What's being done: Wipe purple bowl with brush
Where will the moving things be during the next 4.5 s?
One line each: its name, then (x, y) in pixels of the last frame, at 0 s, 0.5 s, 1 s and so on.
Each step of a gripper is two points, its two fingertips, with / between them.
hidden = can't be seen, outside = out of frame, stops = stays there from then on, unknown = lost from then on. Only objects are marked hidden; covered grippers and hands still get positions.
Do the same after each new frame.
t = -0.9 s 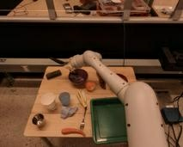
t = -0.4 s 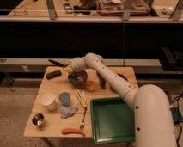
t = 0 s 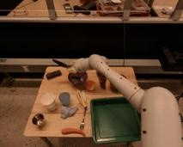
black-handled brush: (67, 69) (70, 67) (70, 65) (64, 65) (65, 67) (69, 67) (68, 65) (65, 65) (66, 68) (71, 66)
robot's right gripper: (69, 68)/(69, 69) (73, 65)/(73, 66) (72, 63)/(72, 64) (65, 62)/(64, 63) (67, 65)/(67, 66) (73, 65)/(73, 66) (72, 62)/(71, 63) (67, 62)/(67, 63) (68, 66)/(68, 67) (74, 65)/(74, 66)

